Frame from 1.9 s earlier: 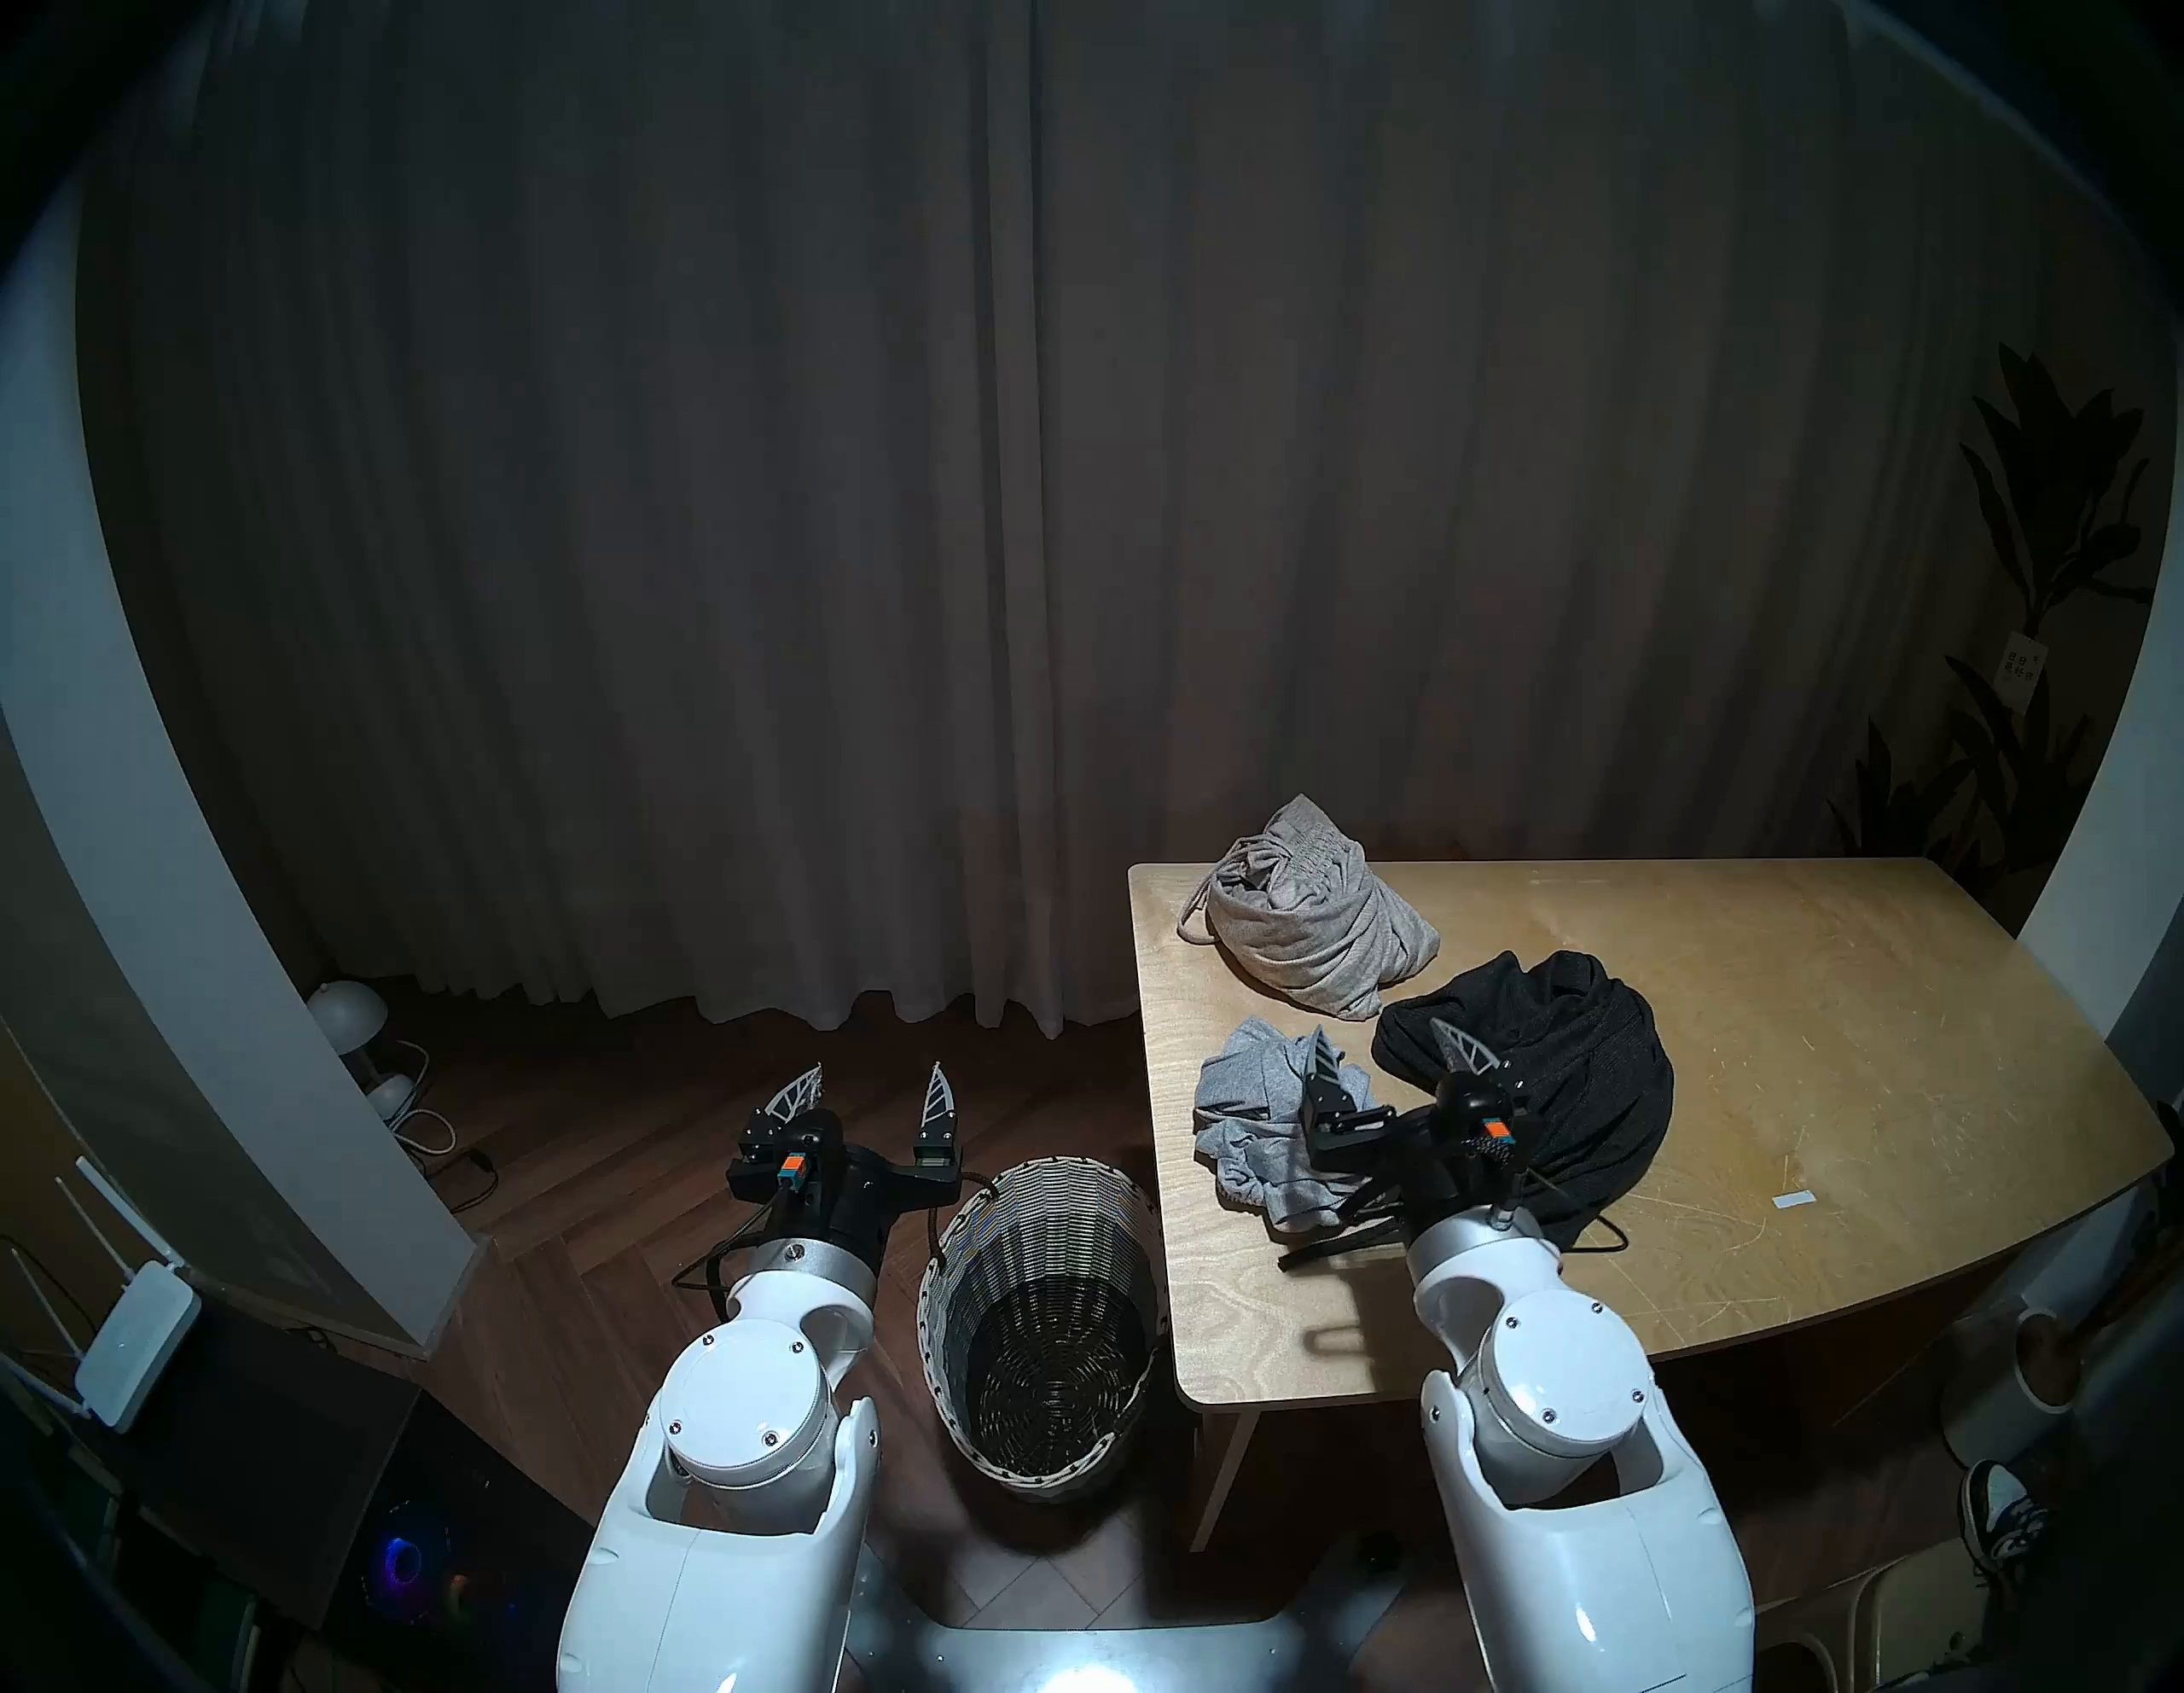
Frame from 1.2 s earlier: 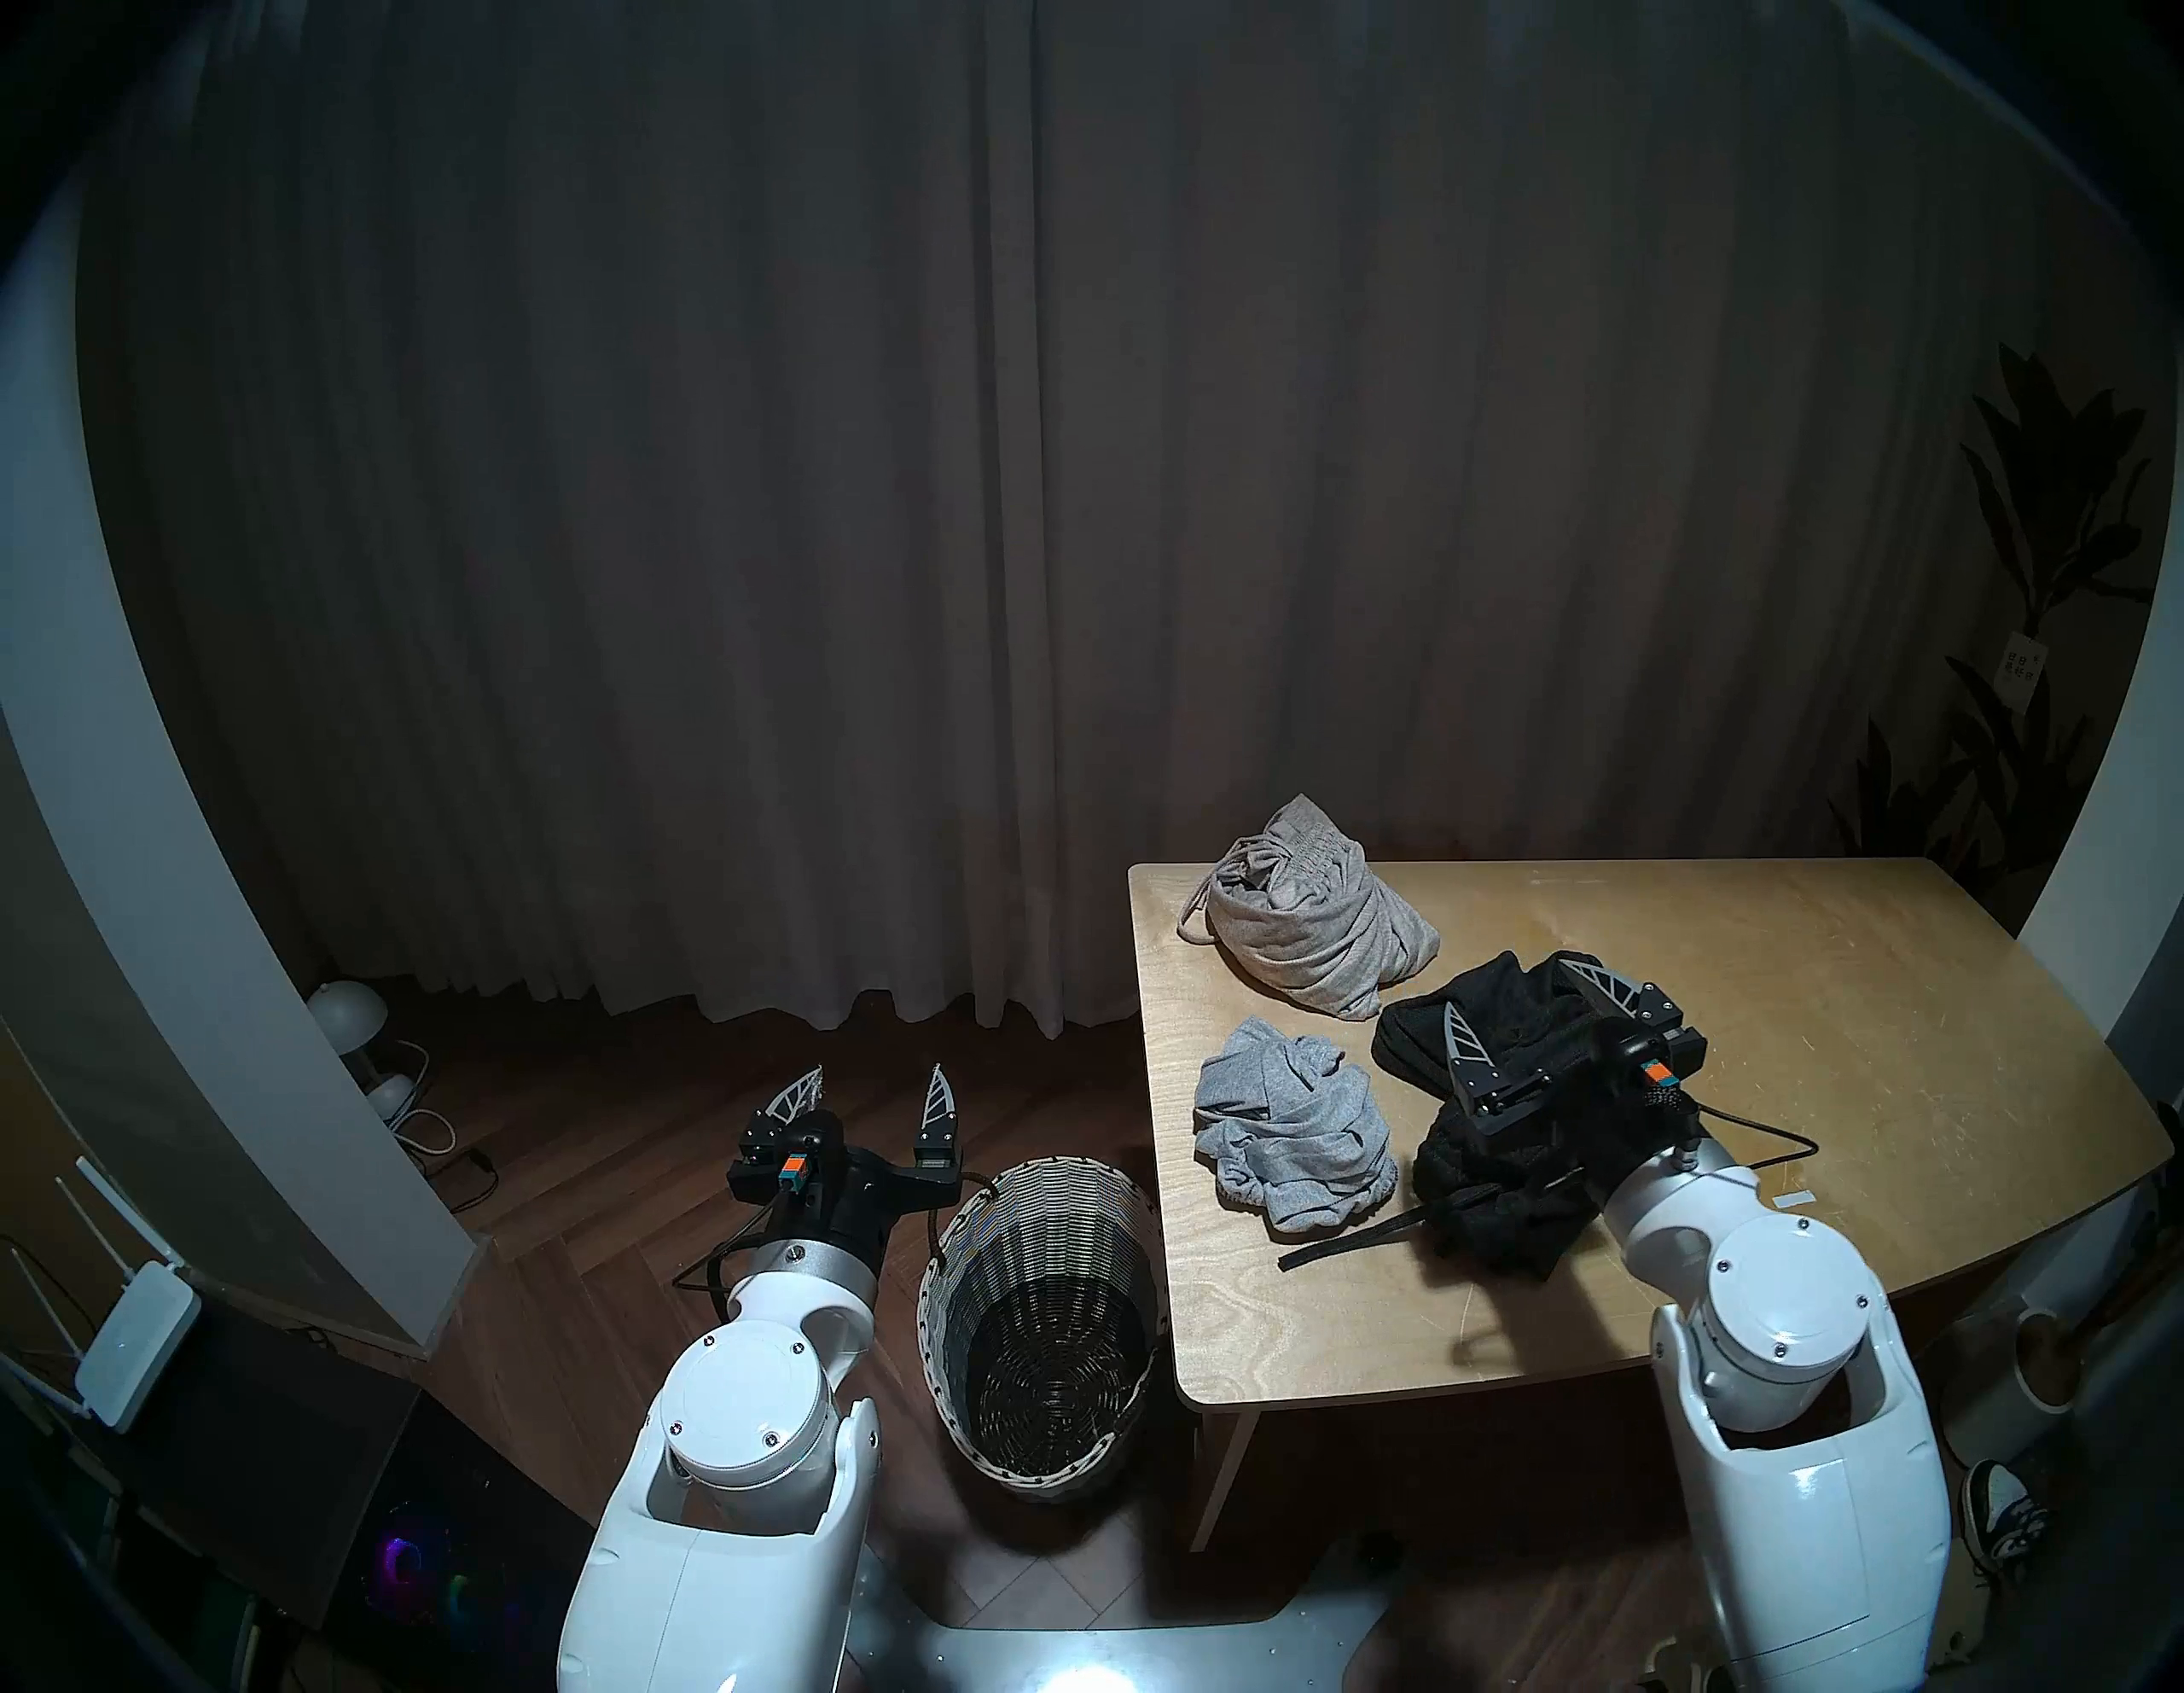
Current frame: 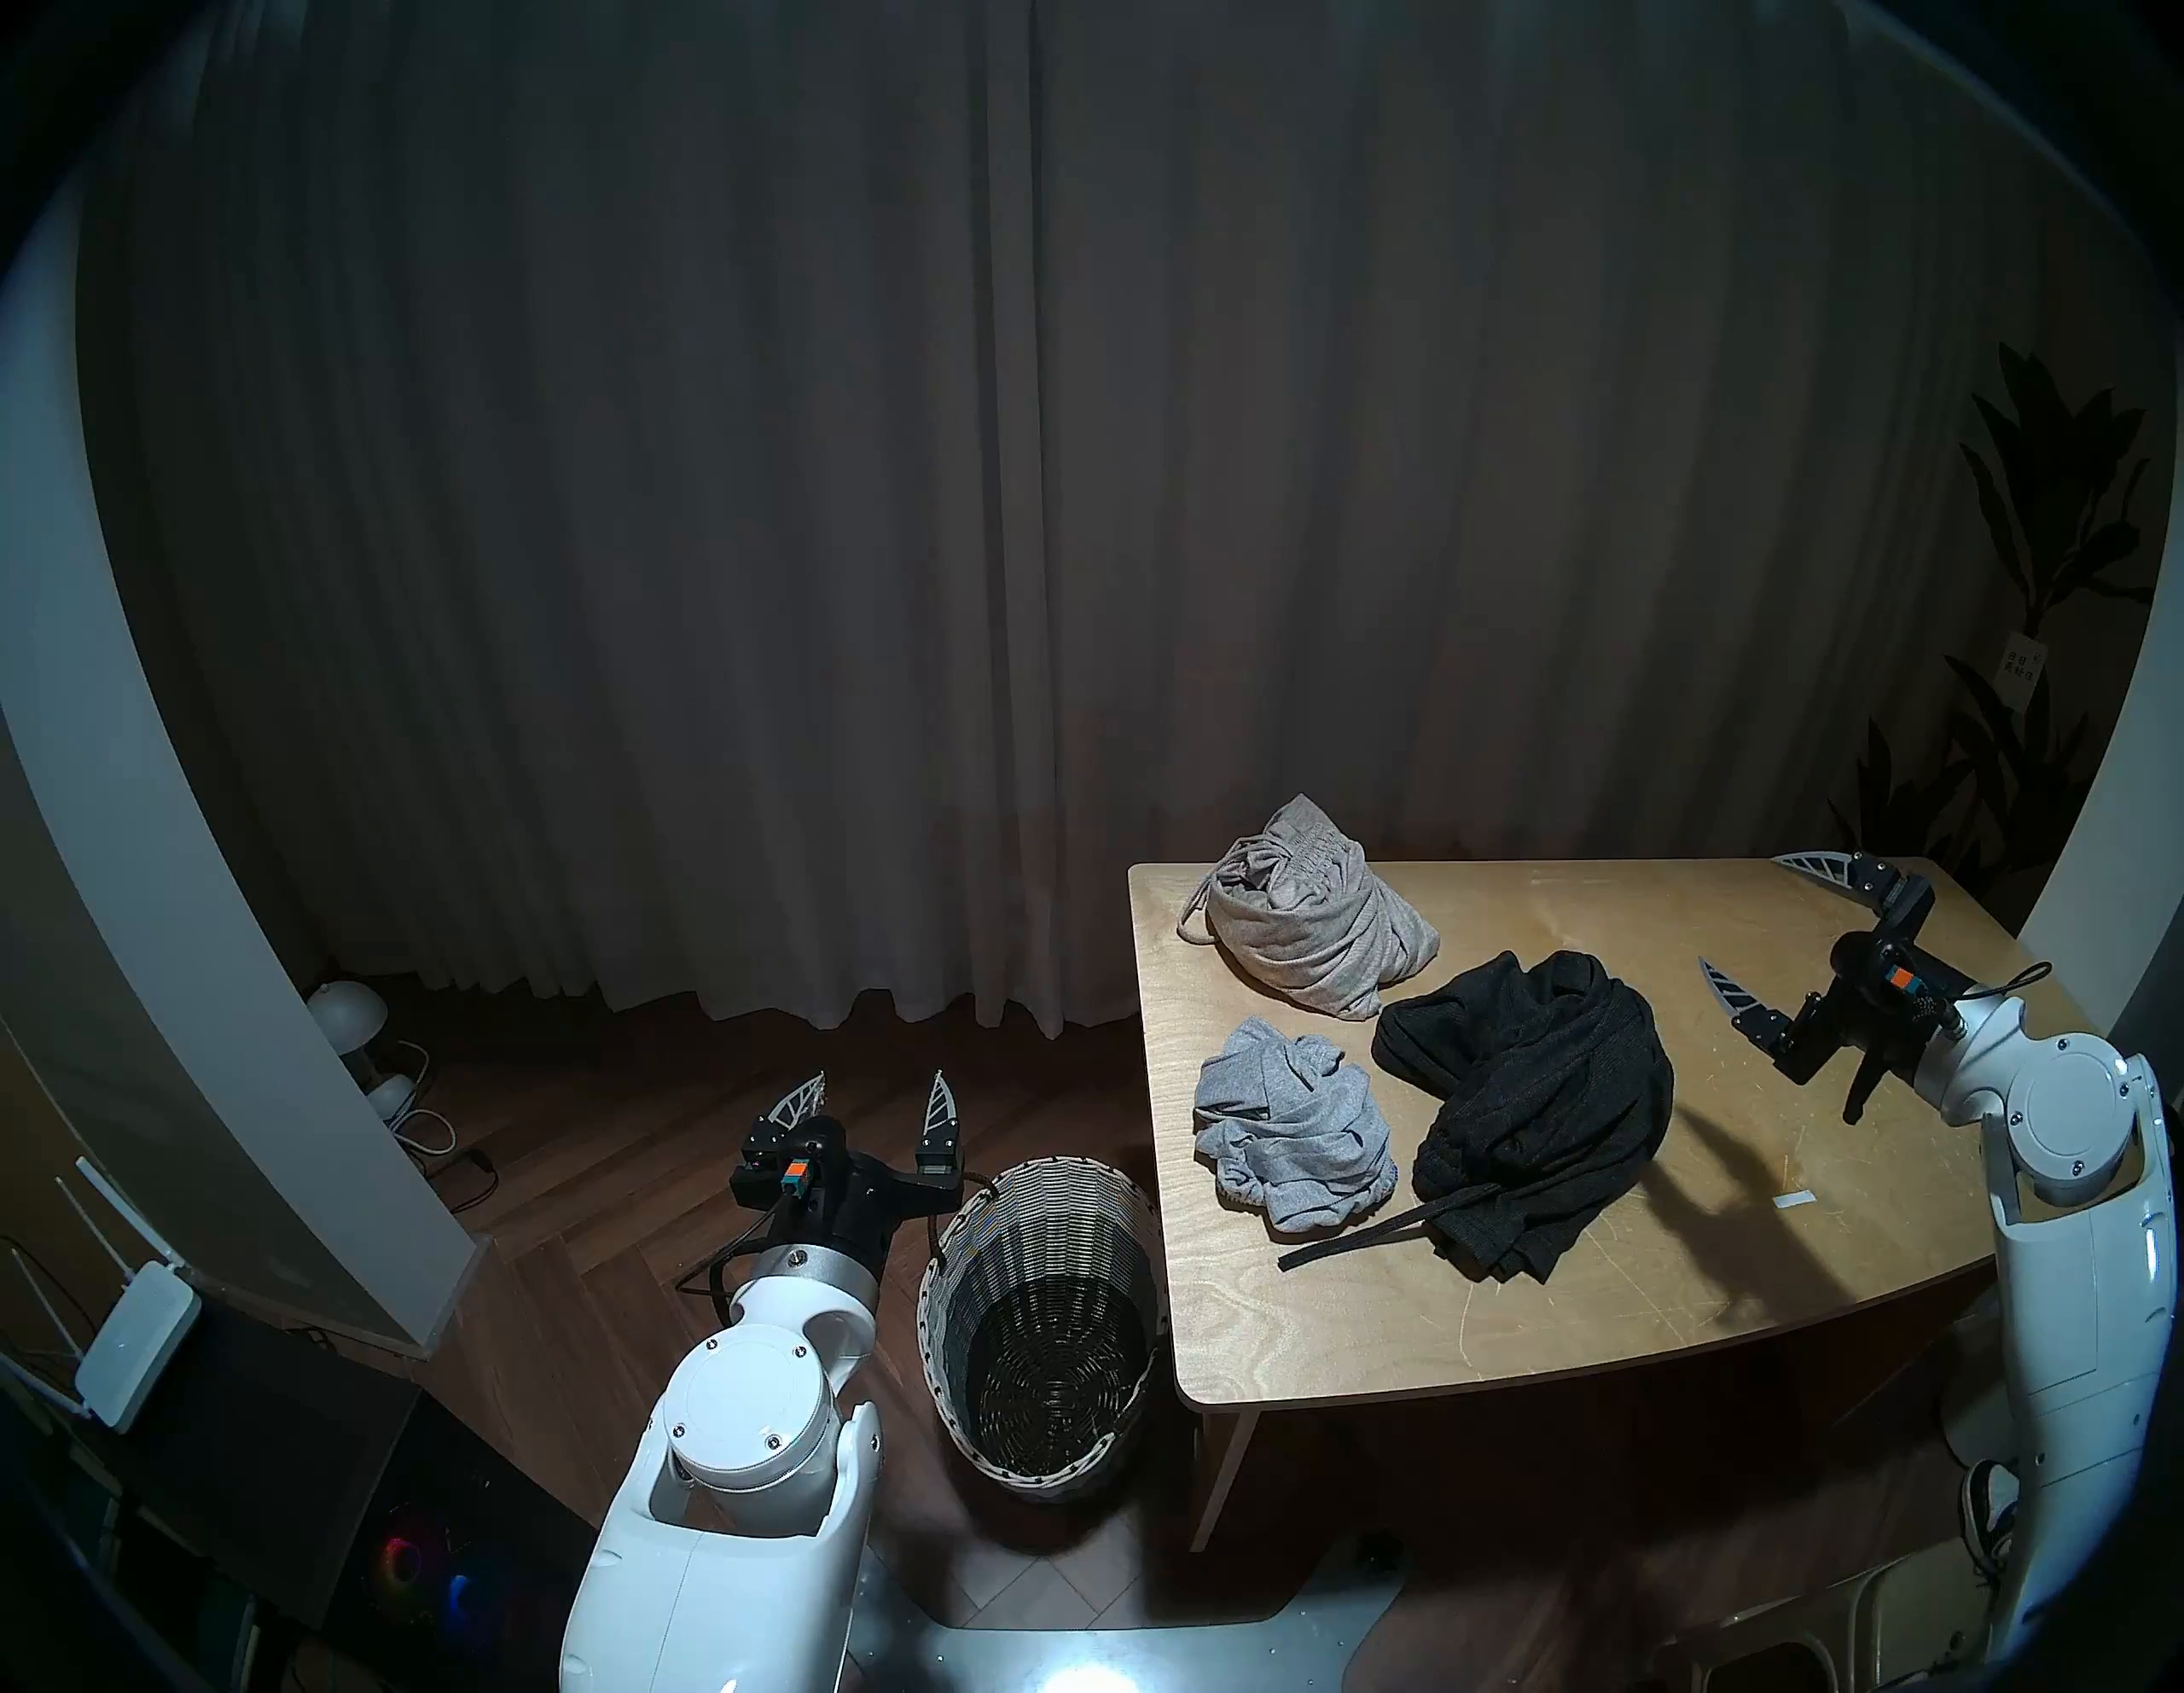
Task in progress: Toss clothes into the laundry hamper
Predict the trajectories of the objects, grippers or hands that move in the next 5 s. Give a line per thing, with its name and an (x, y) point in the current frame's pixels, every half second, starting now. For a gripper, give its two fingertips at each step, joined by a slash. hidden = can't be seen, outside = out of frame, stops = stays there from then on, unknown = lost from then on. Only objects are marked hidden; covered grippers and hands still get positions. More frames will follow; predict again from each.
black pants: (1529, 1106) (1529, 1106) (1529, 1106) (1501, 1082) (1488, 1055) (1467, 912) (1446, 768) (1439, 645) (1452, 551) (1417, 487) (1308, 467)
robot's right gripper: (1773, 867)/(1703, 957) (1642, 956)/(1616, 1057) (1546, 1028)/(1548, 1127) (1477, 1040)/(1480, 1133) (1439, 995)/(1437, 1009) (1521, 683)/(1513, 699) (1492, 402)/(1478, 419) (1497, 154)/(1478, 169) outside stops

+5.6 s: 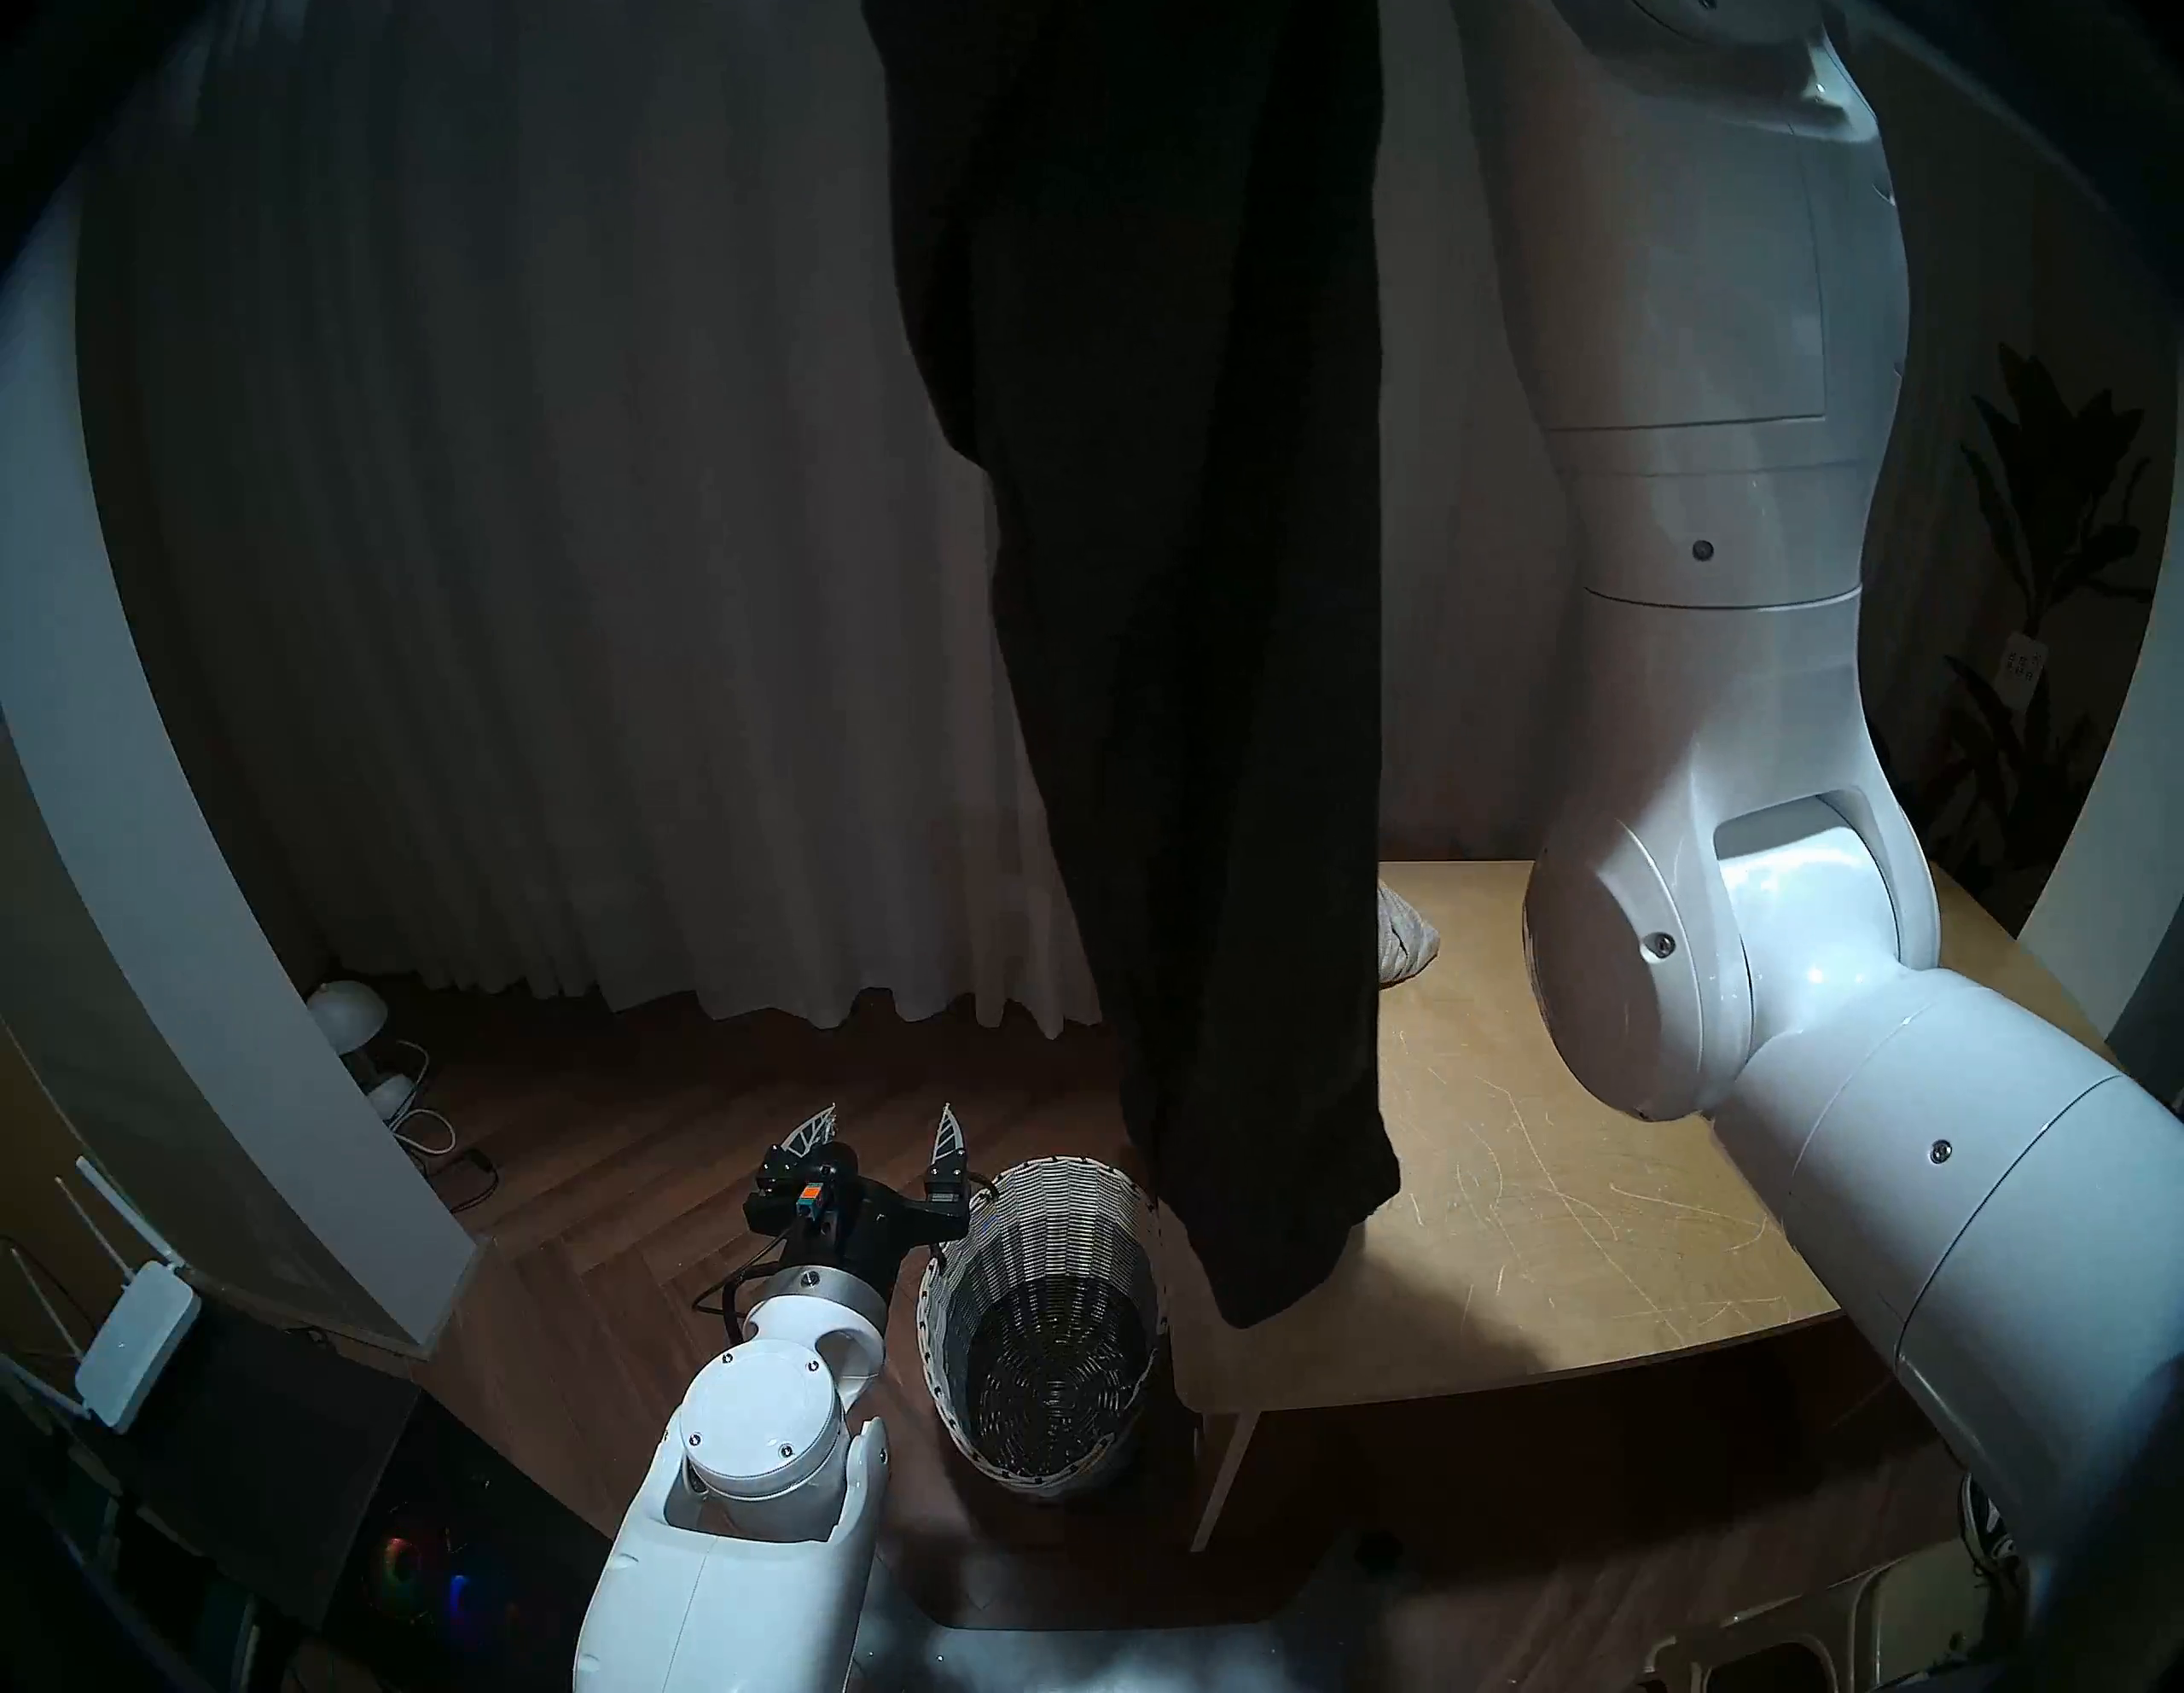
black pants: (1177, 444) (995, 444) (979, 433) (1064, 472) (1141, 548) (1080, 563) (1070, 734) (1041, 768) (1034, 803) (1004, 832) (953, 889)
robot's right gripper: outside outside outside outside (1228, 44)/(1207, 44) (1080, 34)/(1056, 37) (1096, 255)/(1076, 260) (986, 390)/(967, 398) (1025, 464)/(1008, 471) (928, 501)/(911, 511) (891, 507)/(874, 517)

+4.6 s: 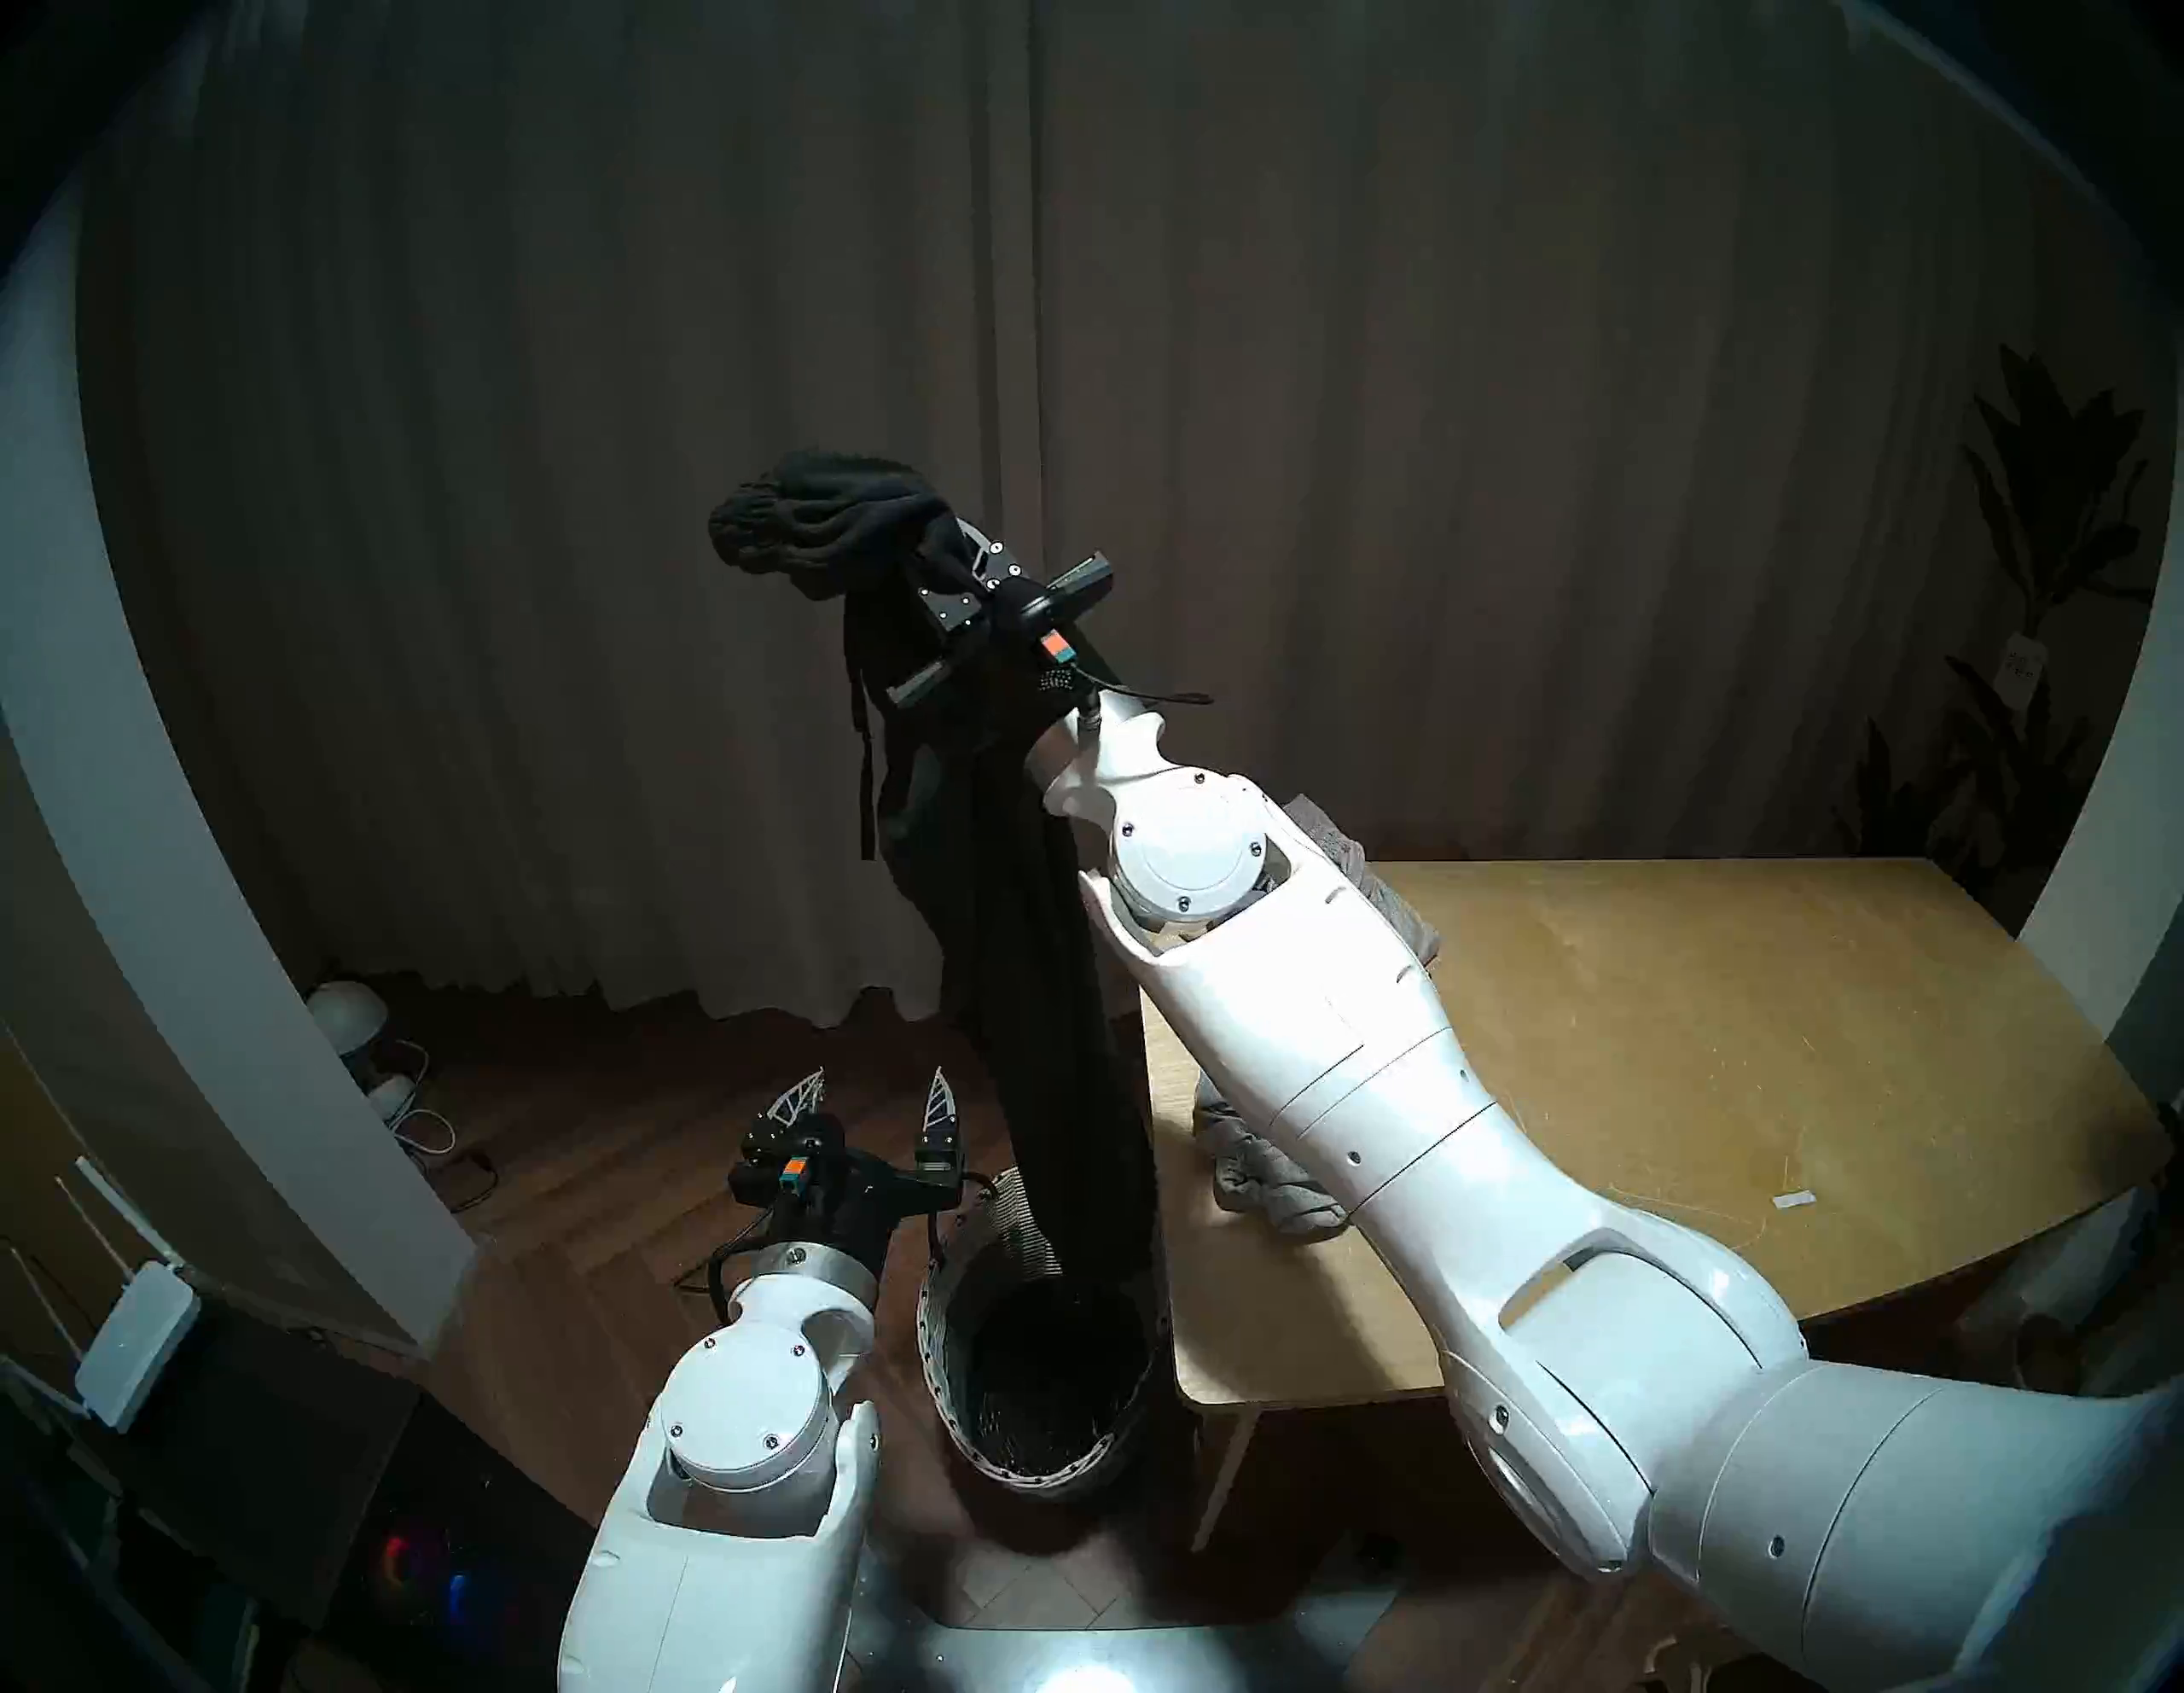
black pants: (996, 836) (942, 902) (957, 967) (988, 1033) (1012, 1091) (1009, 1121) (1022, 1161) (1030, 1199) (1033, 1224) (1037, 1229) (1037, 1355)
robot's right gripper: (914, 503)/(897, 513) (886, 518)/(869, 528) (883, 709)/(869, 719) (928, 770)/(916, 780) (951, 819)/(940, 829) (936, 859)/(925, 870) (972, 931)/(962, 942) (971, 1001)/(963, 1012) (970, 1038)/(962, 1049) (987, 1014)/(980, 1025) (1025, 952)/(976, 1029)

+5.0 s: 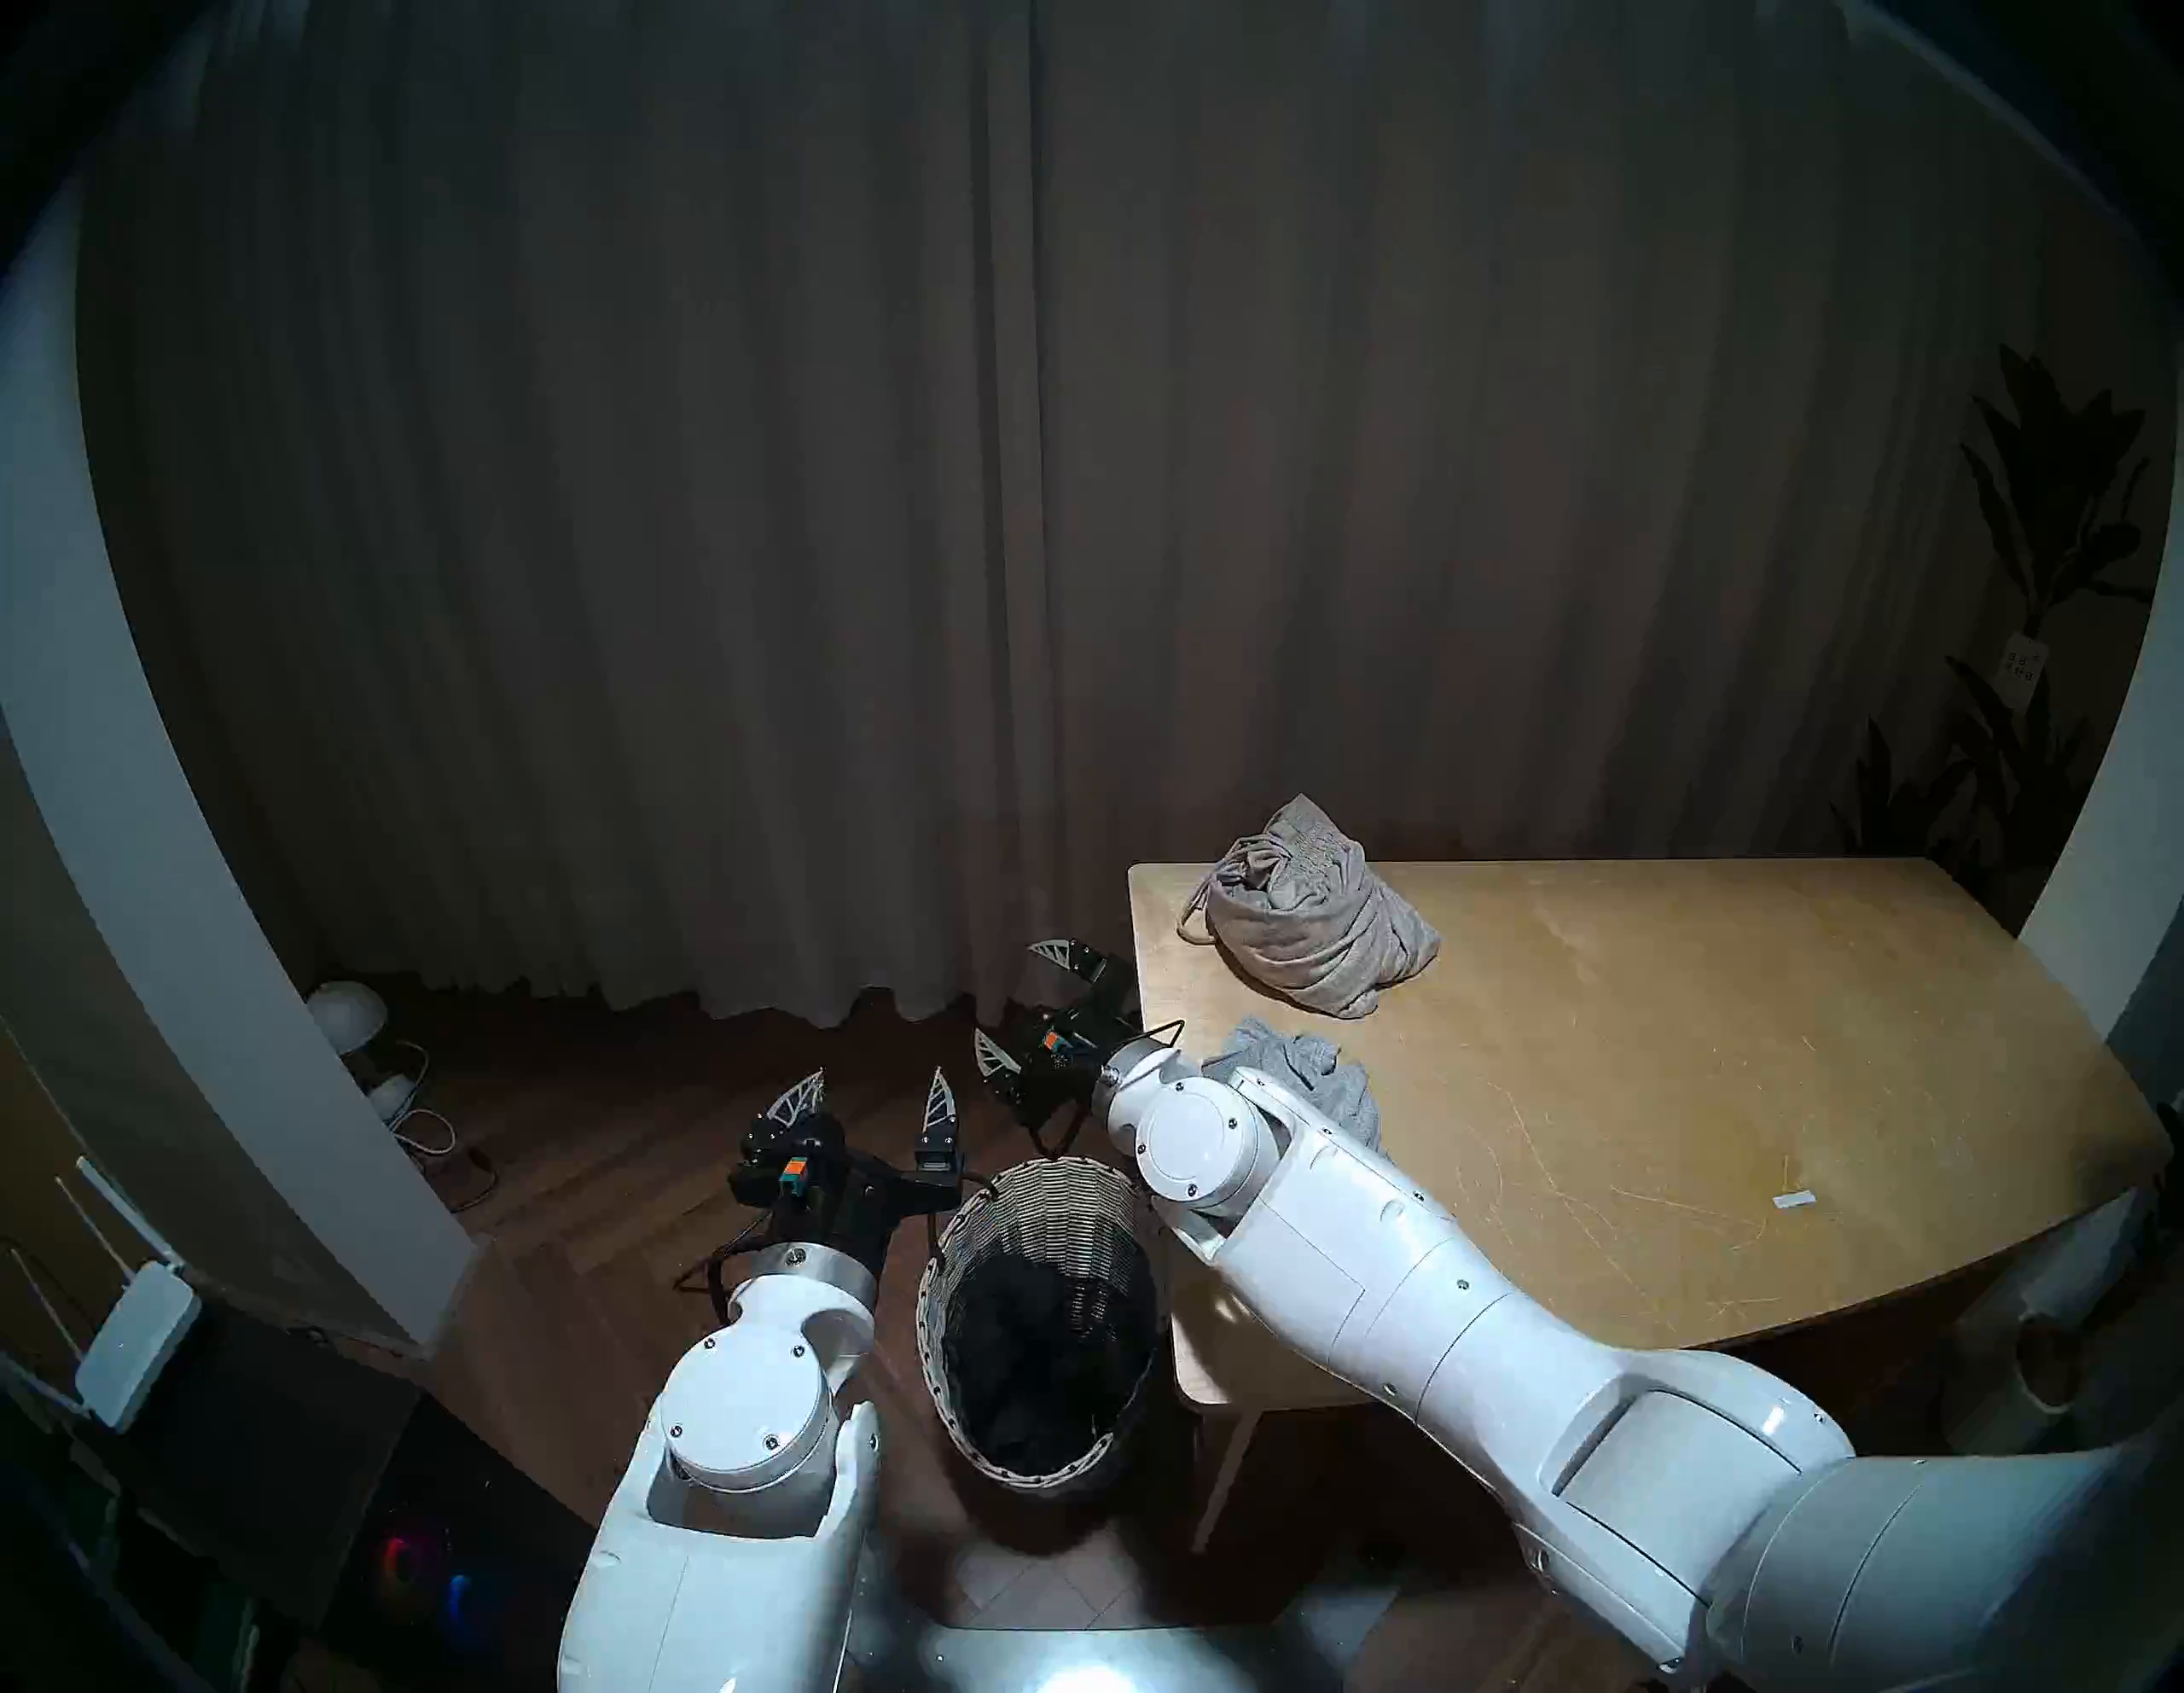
light gray garment: (1290, 1126) (1290, 1126) (1290, 1126) (1290, 1126) (1290, 1126) (1290, 1126) (1290, 1126) (1294, 1126) (1287, 1106) (1194, 1029) (1058, 1019)
robot's left gripper: (830, 1077)/(934, 1079) (830, 1078)/(934, 1080) (831, 1083)/(935, 1085) (832, 1084)/(935, 1086) (895, 1036)/(1000, 1047) (1097, 991)/(1200, 1029) (1268, 1052)/(1367, 1099) (1236, 1052)/(1327, 1095) (1252, 1083)/(1337, 1130) (1232, 1022)/(1241, 1026) (1028, 980)/(1038, 982)
robot's right gripper: (1025, 952)/(976, 1029) (1044, 883)/(984, 954) (1203, 630)/(1116, 677) (1557, 516)/(1453, 534) (1735, 689)/(1634, 692) (1726, 847)/(1630, 848) (1621, 901)/(1530, 910) (1582, 914)/(1495, 927) (1600, 900)/(1514, 913) (1610, 870)/(1522, 884) (1545, 855)/(1457, 876)

